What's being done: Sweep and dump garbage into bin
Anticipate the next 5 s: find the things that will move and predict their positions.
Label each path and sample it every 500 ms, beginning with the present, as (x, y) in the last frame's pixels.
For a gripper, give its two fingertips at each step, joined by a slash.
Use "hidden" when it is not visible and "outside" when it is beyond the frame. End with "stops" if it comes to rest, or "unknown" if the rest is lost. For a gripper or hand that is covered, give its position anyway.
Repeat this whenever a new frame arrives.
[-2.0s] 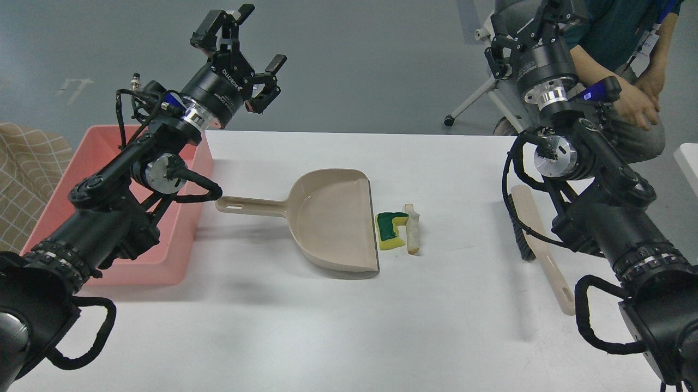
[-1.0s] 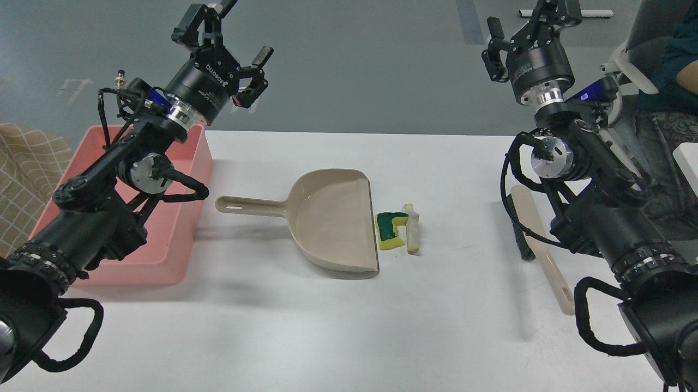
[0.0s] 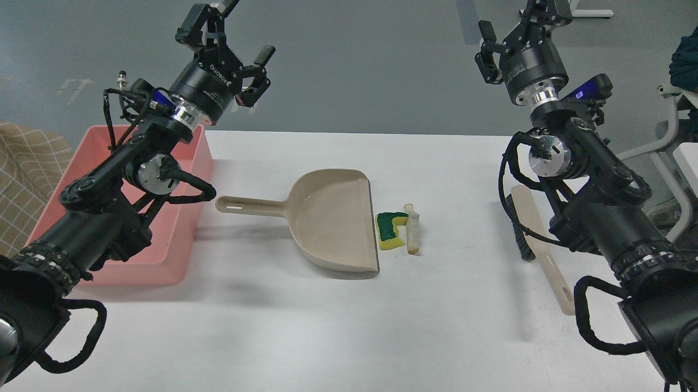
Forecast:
robot's left gripper: (236, 0)/(270, 46) outside/(278, 43) (248, 20)/(269, 65) (229, 135)/(222, 155) (255, 211)/(240, 229) (244, 213)/(230, 234) (247, 193)/(234, 216) (252, 184)/(242, 202) (251, 194)/(251, 194) (250, 190)/(250, 190) (250, 186)/(250, 186)
robot's right gripper: outside/(485, 20) outside/(482, 24) outside/(482, 25) outside/(483, 23) outside/(493, 29) outside/(513, 38) outside/(511, 38) outside/(511, 39) outside/(511, 39) outside/(522, 35) (546, 119)/(562, 147)

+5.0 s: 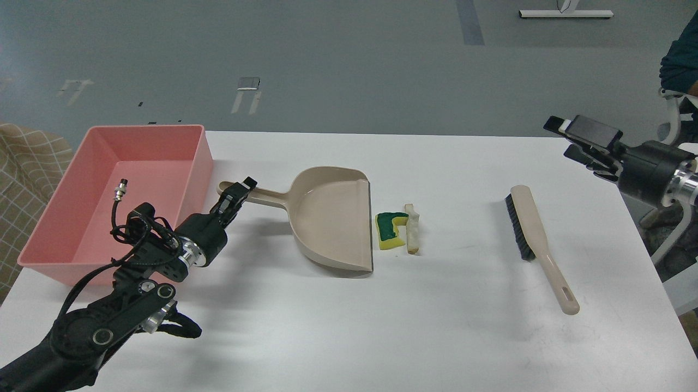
beige dustpan: (320, 216) (321, 213) (325, 212) (330, 211) (330, 210) (333, 209) (333, 209) (333, 209) (333, 210) (331, 213) (337, 216)
beige hand brush: (538, 242) (538, 242) (538, 242) (537, 242) (537, 243) (537, 243) (537, 243) (537, 243) (530, 222) (514, 230) (449, 236)
piece of bread: (412, 229) (412, 229) (413, 229) (417, 229) (420, 229) (428, 229) (429, 229) (429, 229) (429, 229) (429, 229) (408, 231)
robot's left gripper: (250, 186)/(250, 186) (253, 184)/(253, 184) (257, 182)/(257, 182) (263, 180)/(263, 180) (263, 180)/(263, 180) (266, 179)/(266, 179) (266, 180)/(266, 180) (266, 181)/(266, 181) (266, 181)/(266, 181) (263, 187)/(263, 187) (270, 196)/(270, 196)
robot's right gripper: (545, 115)/(559, 144) (599, 233)/(635, 242) (581, 270)/(616, 276) (571, 284)/(595, 289) (555, 280)/(580, 285) (543, 284)/(567, 289) (536, 284)/(560, 289) (540, 291)/(540, 291) (547, 272)/(547, 272) (534, 276)/(534, 276) (471, 281)/(471, 281)

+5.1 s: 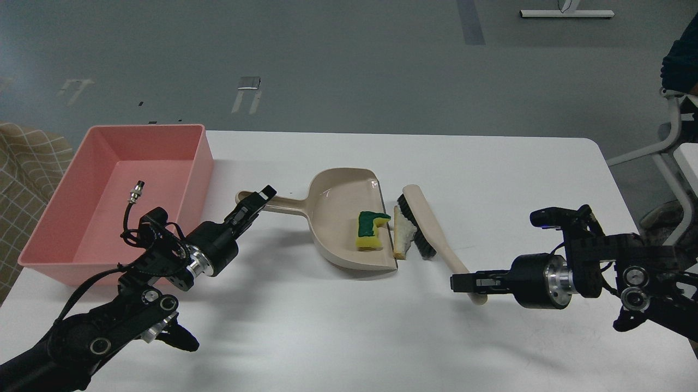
beige dustpan: (338, 217) (344, 215) (338, 191) (276, 122) (160, 95) (87, 106) (41, 119) (40, 55) (239, 70) (322, 146) (360, 209)
beige hand brush: (434, 237) (415, 215) (499, 165) (574, 189) (567, 191) (564, 190) (560, 189) (558, 186) (567, 182) stops
yellow and green sponge: (372, 230) (340, 230) (333, 205) (273, 137) (156, 113) (95, 130) (88, 172) (143, 180) stops
piece of bread: (404, 232) (366, 232) (363, 204) (304, 134) (190, 113) (134, 134) (130, 199) (132, 231) stops
robot's left gripper: (272, 196)/(272, 196) (277, 195)/(277, 195) (270, 182)/(270, 182) (199, 109)/(199, 109) (48, 83)/(48, 83) outside outside outside (118, 5)/(118, 5) (286, 145)/(286, 145) (299, 169)/(299, 169)
robot's right gripper: (454, 286)/(454, 286) (424, 257)/(424, 257) (534, 204)/(534, 204) (589, 235)/(589, 235) (583, 236)/(583, 236) (580, 236)/(580, 236) (576, 235)/(576, 235) (574, 231)/(574, 231) (581, 228)/(581, 228) stops

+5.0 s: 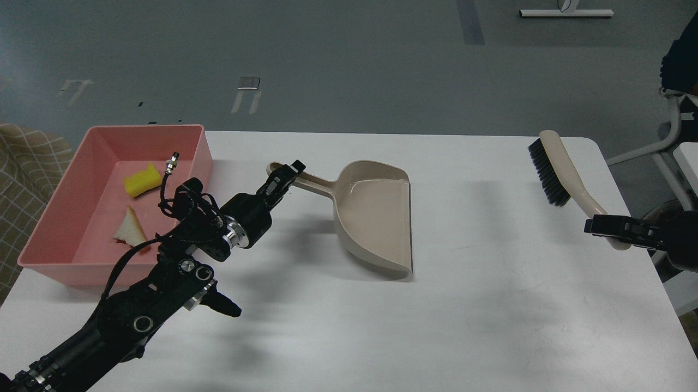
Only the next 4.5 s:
beige hand brush: (571, 183) (566, 187) (563, 189) (550, 216) (539, 238) (527, 245) (514, 252) stops
robot's left gripper: (299, 169)/(299, 169) (303, 170)/(289, 192) (308, 203)/(291, 222) (299, 223)/(282, 241) (280, 229)/(267, 248) (282, 229)/(269, 248) (258, 238)/(249, 257) (156, 52)/(184, 99) outside/(202, 31) (247, 19)/(272, 64)
robot's right gripper: (586, 229)/(586, 229) (582, 232)/(582, 232) (579, 235)/(579, 235) (559, 266)/(559, 266) (554, 279)/(562, 283) (554, 273)/(587, 287) (597, 257)/(631, 276) (612, 103)/(610, 147) outside/(560, 12) outside/(452, 37)

